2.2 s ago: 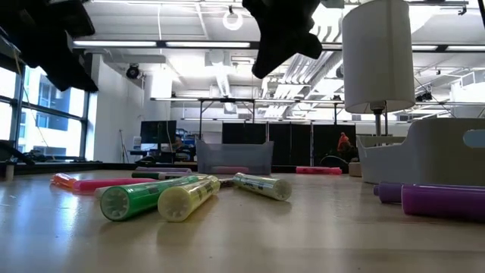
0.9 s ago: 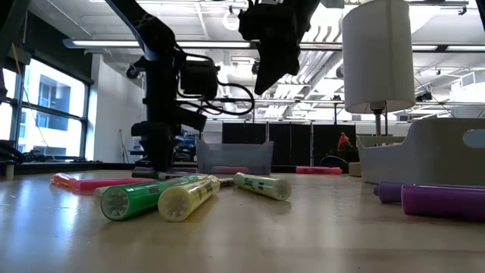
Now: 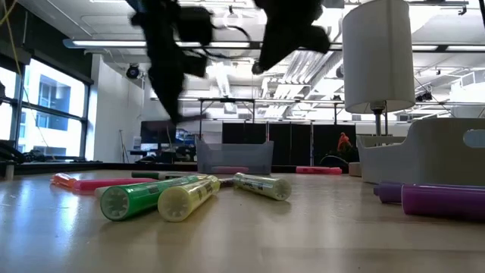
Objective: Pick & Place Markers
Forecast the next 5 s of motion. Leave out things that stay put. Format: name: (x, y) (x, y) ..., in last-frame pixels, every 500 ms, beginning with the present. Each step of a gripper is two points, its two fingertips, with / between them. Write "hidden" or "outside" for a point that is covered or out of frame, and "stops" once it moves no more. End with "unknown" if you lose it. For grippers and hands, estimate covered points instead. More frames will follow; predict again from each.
light purple marker: (177, 120) (85, 52) (3, 36) hidden hidden hidden hidden hidden hidden hidden hidden
robot's left gripper: (175, 122)/(174, 121) (88, 57)/(89, 54) outside outside outside (9, 47)/(8, 46) (52, 86)/(52, 86) (64, 83)/(64, 83) (63, 86)/(63, 86) (86, 85)/(86, 85) (86, 81)/(86, 81)
robot's right gripper: (263, 66)/(263, 66) (310, 66)/(310, 66) (333, 49)/(333, 49) (322, 35)/(322, 35) (303, 32)/(303, 32) (277, 52)/(277, 52) (255, 56)/(255, 56) (272, 91)/(272, 91) (284, 119)/(284, 119) (308, 143)/(308, 143) (306, 150)/(306, 150)

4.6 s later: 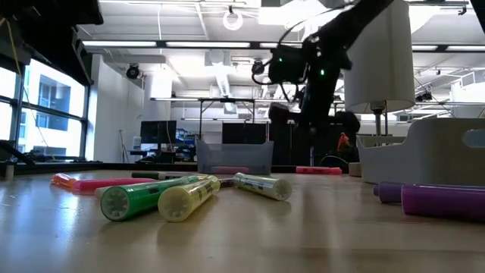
thick pink marker: (318, 171) (318, 171) (318, 171) (314, 171) (301, 172) (289, 172) (283, 173) (283, 173) (295, 164) (311, 152) (324, 143)
robot's left gripper: (88, 83)/(88, 83) (86, 81)/(86, 81) (86, 81)/(86, 81) (88, 82)/(88, 82) (85, 83)/(85, 83) (80, 84)/(80, 84) (77, 84)/(77, 84) (75, 83)/(75, 83) (75, 83)/(75, 83) (86, 77)/(86, 77) (118, 65)/(116, 53)
robot's right gripper: (303, 150)/(303, 150) (307, 148)/(307, 148) (316, 162)/(316, 162) (316, 172)/(316, 172) (303, 176)/(303, 176) (290, 164)/(290, 164) (258, 113)/(258, 113) (277, 140)/(282, 139) (278, 170)/(291, 167) (298, 183)/(301, 182) (318, 128)/(323, 127)

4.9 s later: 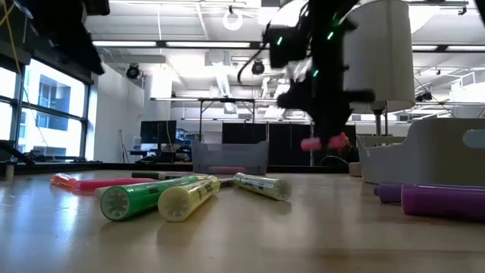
thick pink marker: (324, 143) hidden hidden hidden hidden hidden (32, 11) hidden hidden hidden hidden
robot's left gripper: (105, 72)/(103, 62) outside outside outside outside outside (55, 32)/(59, 25) outside outside (43, 41)/(43, 40) (96, 61)/(96, 61)
robot's right gripper: (325, 145)/(330, 144) (253, 4)/(257, 10) outside outside outside outside outside outside outside/(259, 2) (250, 4)/(259, 20) (225, 40)/(232, 49)

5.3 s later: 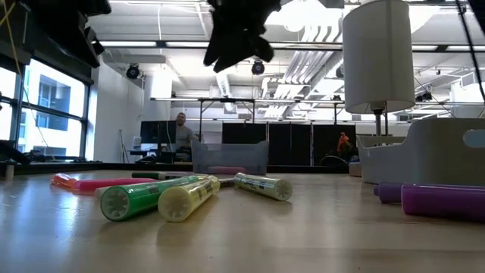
grey marker with green cap: (162, 176) (162, 176) (162, 176) (168, 146) (175, 116) (181, 86) (289, 72) (390, 103) hidden hidden hidden
robot's left gripper: (97, 63)/(97, 63) (102, 46)/(102, 46) (111, 39)/(111, 39) (111, 38)/(111, 38) (111, 38)/(111, 38) (112, 40)/(112, 40) (115, 47)/(115, 47) (132, 67)/(132, 65) (139, 79)/(137, 75) (109, 124)/(96, 122) (78, 154)/(55, 155)
robot's right gripper: (208, 65)/(215, 71) (193, 137)/(199, 137) (195, 169)/(200, 167) (195, 179)/(197, 178) (190, 171)/(191, 171) (204, 87)/(205, 88) (303, 67)/(304, 68) (415, 105)/(416, 105) (425, 115)/(436, 117) (414, 115)/(426, 117) (410, 114)/(422, 116)

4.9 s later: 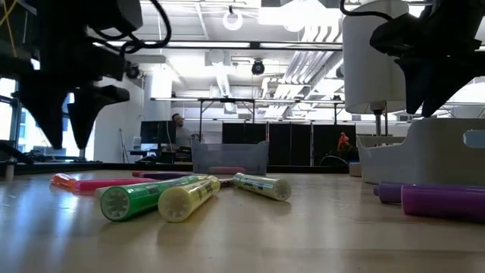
orange highlighter: (65, 181) (65, 181) (68, 181) (135, 127) (196, 107) (229, 123) (235, 141) (236, 156) (237, 170) stops
robot's left gripper: (82, 148)/(61, 148) (79, 177)/(55, 180) (77, 184)/(73, 185) (115, 139)/(112, 139) (217, 92)/(217, 92) (231, 132)/(231, 132) (236, 132)/(236, 136) (241, 114)/(244, 115) (240, 103)/(240, 103) (153, 84)/(153, 84) (110, 64)/(110, 64)
robot's right gripper: (410, 114)/(423, 116) (409, 114)/(421, 116) (403, 112)/(412, 114) (394, 109)/(402, 111) (384, 105)/(391, 108) (374, 105)/(383, 108) (375, 109)/(384, 111) (381, 112)/(390, 114) (384, 113)/(393, 115) (380, 107)/(381, 108) (372, 43)/(372, 43)

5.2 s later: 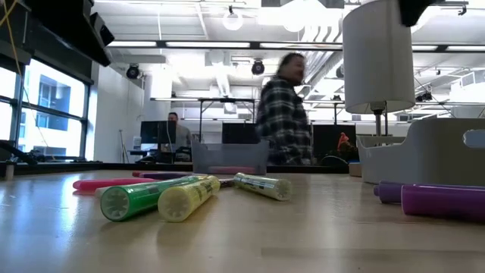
red marker: hidden hidden hidden hidden hidden (443, 41) (431, 90) hidden hidden hidden hidden
pink highlighter: (116, 184) (116, 184) (116, 184) (116, 184) (116, 184) (116, 184) (116, 184) (116, 184) (120, 180) (126, 172) (132, 165)
robot's left gripper: (107, 63)/(107, 63) (102, 63)/(102, 63) (101, 63)/(101, 63) (102, 63)/(102, 63) (102, 63)/(102, 63) (124, 59)/(123, 58) (162, 85)/(162, 75) (170, 106)/(167, 100) (110, 162)/(98, 164) (116, 184)/(106, 191) (116, 187)/(115, 187)
robot's right gripper: (415, 27)/(415, 27) outside outside outside outside (432, 47)/(434, 47) (414, 96)/(415, 96) (408, 123)/(413, 125) (402, 114)/(406, 116) (396, 106)/(400, 109) (393, 105)/(397, 108)

